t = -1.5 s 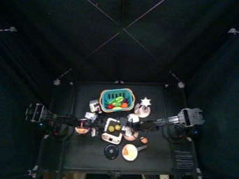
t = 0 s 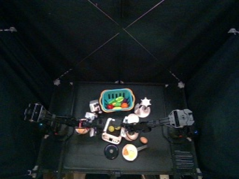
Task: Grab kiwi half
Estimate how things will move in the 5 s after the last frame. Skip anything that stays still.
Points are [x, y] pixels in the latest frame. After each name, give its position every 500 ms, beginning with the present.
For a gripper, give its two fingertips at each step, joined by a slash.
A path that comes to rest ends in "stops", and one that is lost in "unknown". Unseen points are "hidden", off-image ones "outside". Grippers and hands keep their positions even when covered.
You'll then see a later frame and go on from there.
kiwi half: [118, 127] [119, 127] [119, 126] [116, 125] [115, 123] [115, 121] [114, 119] [112, 118] [112, 117] stops
robot's left gripper: [105, 124]/[105, 133] [105, 124]/[105, 133] [105, 124]/[105, 133] [106, 122]/[106, 130] [105, 114]/[106, 122] [105, 116]/[104, 123] [107, 116]/[105, 121] [111, 113]/[109, 118] stops
robot's right gripper: [117, 131]/[119, 123] [117, 131]/[119, 123] [118, 130]/[119, 123] [117, 130]/[118, 122] [115, 129]/[115, 121] [115, 125]/[114, 117] [114, 122]/[113, 113] [113, 122]/[112, 114] stops

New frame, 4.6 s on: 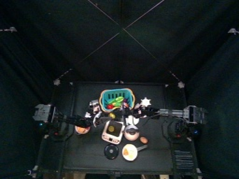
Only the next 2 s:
kiwi half: [112, 116] [112, 116] [112, 117] [111, 117] [110, 120]
robot's left gripper: [112, 113]/[109, 117] [112, 113]/[110, 117] [112, 114]/[109, 118] [112, 115]/[110, 118] [111, 118]/[111, 122]
robot's right gripper: [113, 121]/[112, 112] [113, 120]/[112, 112] [114, 121]/[113, 113] [119, 123]/[118, 114] [126, 124]/[126, 115]

